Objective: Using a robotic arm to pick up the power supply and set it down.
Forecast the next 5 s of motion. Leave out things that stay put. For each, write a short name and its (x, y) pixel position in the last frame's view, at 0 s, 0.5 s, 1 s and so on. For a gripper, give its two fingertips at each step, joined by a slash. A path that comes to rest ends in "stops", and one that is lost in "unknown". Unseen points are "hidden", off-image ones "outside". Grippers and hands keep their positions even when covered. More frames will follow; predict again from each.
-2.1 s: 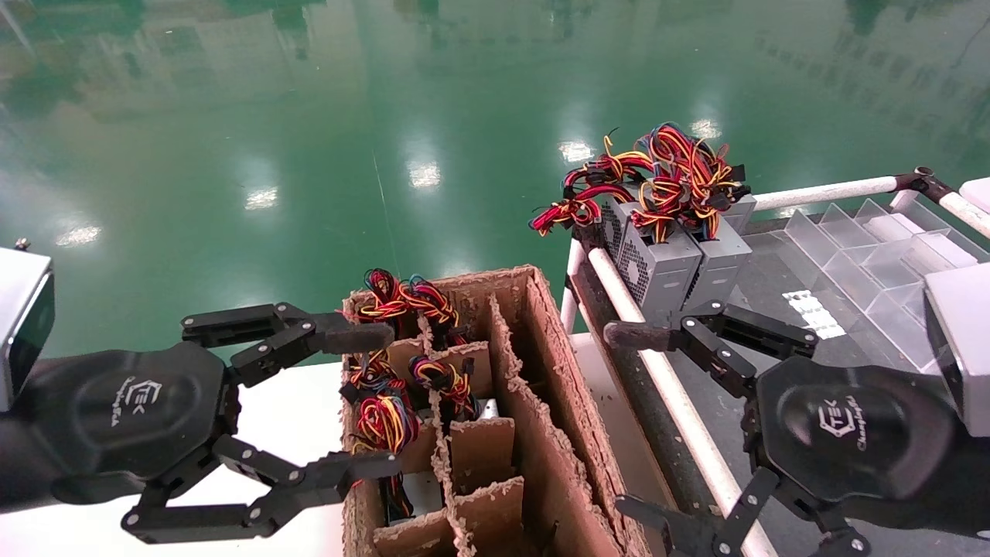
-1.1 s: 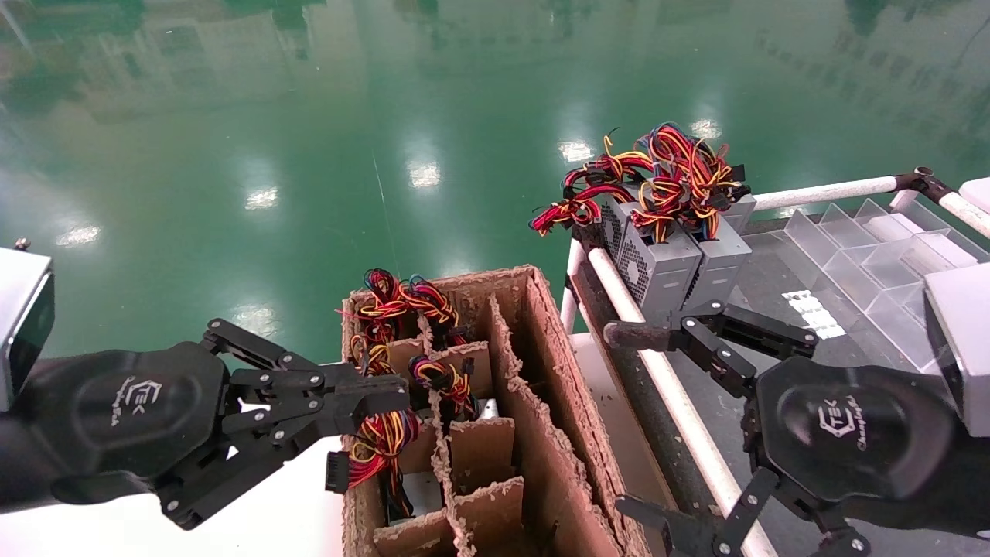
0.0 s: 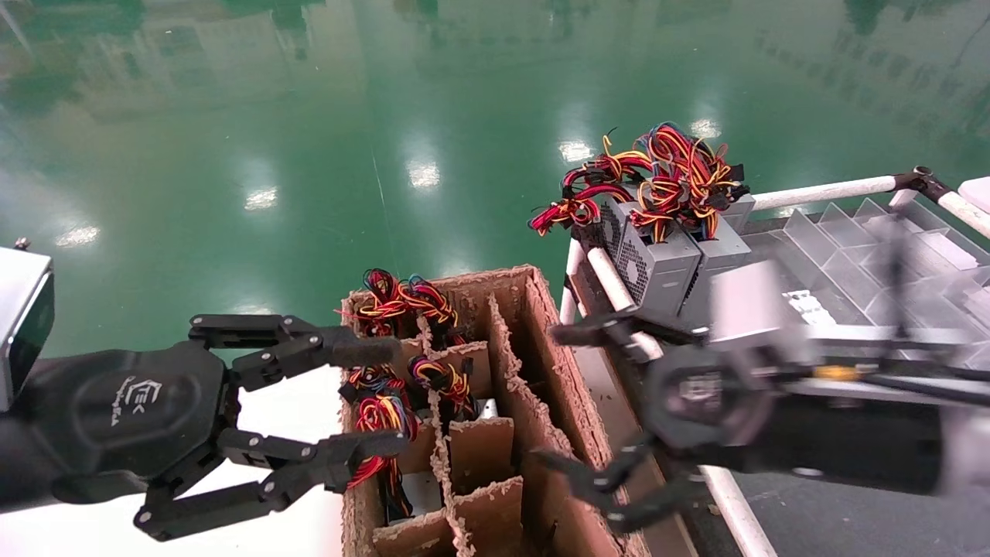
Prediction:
grey power supply with coloured cables: (402, 469) (402, 469) (402, 469) (402, 469) (402, 469) (402, 469) (403, 470) (404, 472) (414, 447) (435, 381) (456, 315)
robot's left gripper: (405, 425)/(405, 366) (389, 466)/(390, 336) (375, 487)/(379, 323) stops
robot's right gripper: (523, 454)/(545, 356) (478, 447)/(501, 360) (427, 465)/(451, 383) (366, 482)/(396, 405) (363, 482)/(391, 413) (367, 471)/(388, 422) (371, 444)/(380, 426) (376, 438)/(378, 433) (376, 407)/(377, 404) (379, 303)/(381, 300) (411, 188)/(413, 185)

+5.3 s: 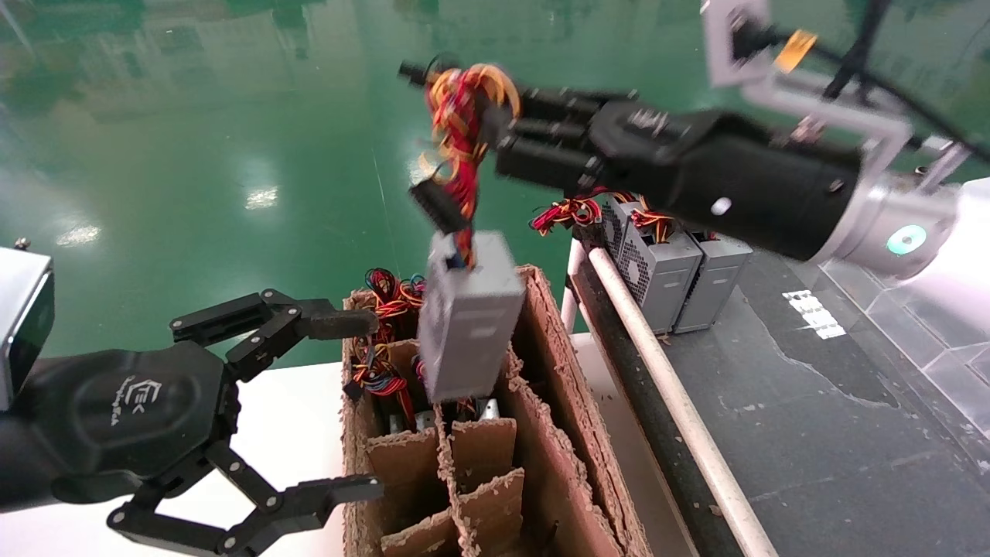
grey power supply with coloured cables: (469, 275) (596, 231) (713, 275) (736, 278) (755, 282) (772, 280) (764, 268) (769, 252) (774, 237) (767, 230) (752, 229)
robot's right gripper: (464, 107)/(466, 105) (620, 72)/(622, 70) (752, 122)/(755, 120) (810, 145)/(813, 143) (816, 154)/(818, 152) (816, 150)/(819, 149) (803, 138)/(805, 137) (825, 150)/(827, 148) (821, 119)/(823, 118) (797, 99)/(800, 98) (768, 104)/(771, 103)

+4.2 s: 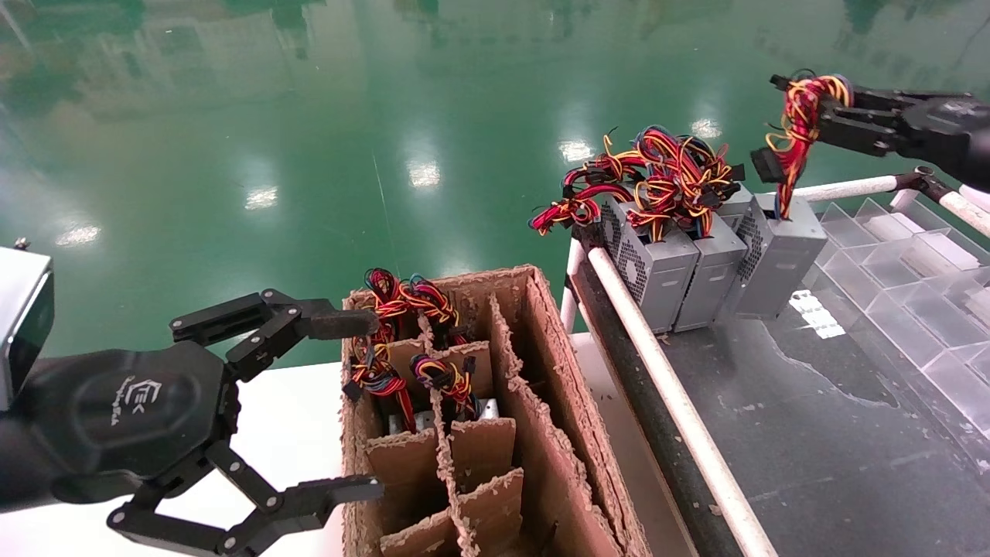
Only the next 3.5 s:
grey power supply with coloured cables: (777, 231) (761, 230) (746, 229) (741, 238) stops
robot's right gripper: (809, 105)/(811, 103) (791, 100)/(794, 99) (752, 112)/(755, 111) (741, 125)/(744, 124) (739, 141)/(749, 136) (740, 125)/(771, 111) (736, 79)/(783, 56) (710, 122)/(755, 84)

